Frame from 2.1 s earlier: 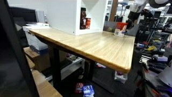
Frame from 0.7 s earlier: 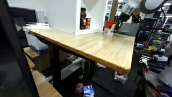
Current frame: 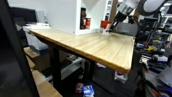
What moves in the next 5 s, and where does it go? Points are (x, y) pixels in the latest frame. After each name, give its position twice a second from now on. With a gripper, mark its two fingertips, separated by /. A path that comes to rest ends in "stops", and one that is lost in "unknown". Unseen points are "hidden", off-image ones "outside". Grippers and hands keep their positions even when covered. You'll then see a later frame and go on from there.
red and white tub with red lid: (105, 28) (103, 28) (103, 28) (103, 28) (103, 28) (101, 28) (100, 27) (100, 27) (101, 27) (103, 26) (104, 23)
gripper: (109, 32)/(109, 32) (109, 31)/(108, 32) (111, 31)/(110, 34) (108, 25)/(107, 28) (107, 27)/(106, 30) (104, 29)/(102, 32) (101, 30)/(100, 34) (101, 30)/(100, 33) (102, 30)/(101, 33) (104, 30)/(103, 32) (105, 27)/(104, 29)

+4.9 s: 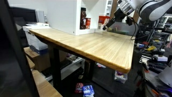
red and white tub with red lid: (104, 23) (104, 21) (103, 19) (100, 19) (96, 19) (94, 20) (93, 20) (92, 21) stops
gripper: (105, 27)/(104, 29) (106, 24)/(105, 26) (105, 22)/(103, 24) (102, 22)/(100, 24) (98, 23)/(96, 24) (96, 23)/(93, 24) (94, 24)/(91, 26) (94, 25)/(91, 26) (94, 24)/(90, 26) (95, 23)/(91, 24) (97, 24)/(93, 26)

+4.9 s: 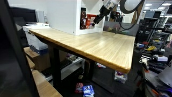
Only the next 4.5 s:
gripper: (97, 24)/(93, 26) (99, 23)/(96, 25) (103, 23)/(101, 25) (109, 22)/(108, 24) (111, 19)/(111, 20) (114, 17)/(113, 19) (115, 15)/(114, 16) (117, 12)/(116, 13) (121, 9)/(120, 10) (124, 9)/(122, 9)

